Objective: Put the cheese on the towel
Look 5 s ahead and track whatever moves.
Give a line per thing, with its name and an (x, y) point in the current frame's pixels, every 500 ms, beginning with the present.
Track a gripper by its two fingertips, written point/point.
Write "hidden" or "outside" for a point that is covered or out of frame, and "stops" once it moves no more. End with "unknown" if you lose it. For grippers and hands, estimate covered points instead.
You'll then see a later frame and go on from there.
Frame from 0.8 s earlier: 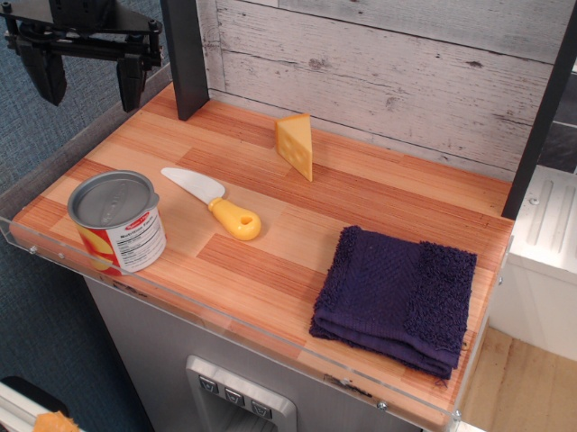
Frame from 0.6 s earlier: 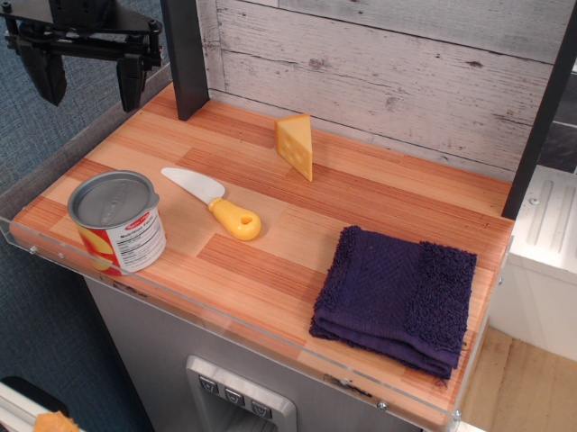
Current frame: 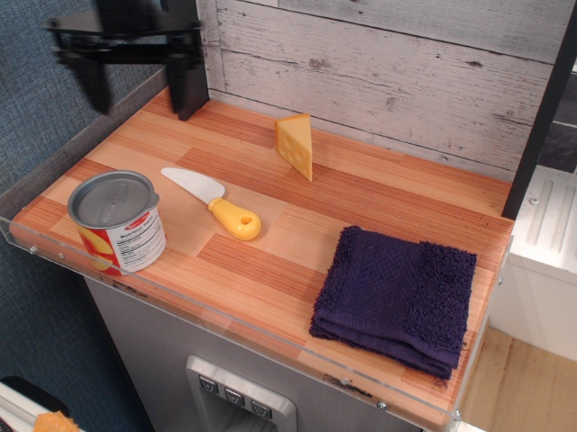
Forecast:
yellow cheese wedge: (296, 144) (296, 144) (296, 144) (296, 144) (296, 144) (295, 144) (294, 145) (290, 144) (301, 162) (345, 206) (380, 238)
black robot gripper: (105, 113)/(178, 112) (220, 126)/(285, 112) (250, 137)/(311, 121) (274, 147)/(330, 130) (270, 157)/(324, 141) (275, 163)/(326, 150) (277, 162)/(317, 152) (273, 161)/(313, 153) (281, 180)/(326, 175) (320, 221)/(370, 223) (349, 251)/(406, 259)

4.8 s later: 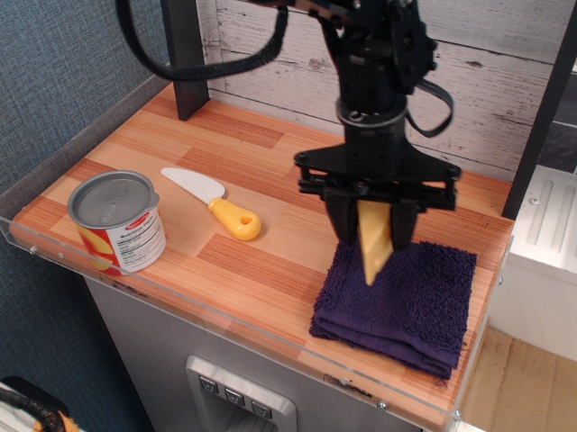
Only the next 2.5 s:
yellow cheese wedge: (376, 230) (387, 251) (398, 271) stops
black robot gripper: (348, 244)/(399, 250) (350, 261)/(415, 273) (352, 277)/(430, 295) (328, 236)/(406, 246) (293, 175)/(370, 172) (210, 142)/(277, 160)

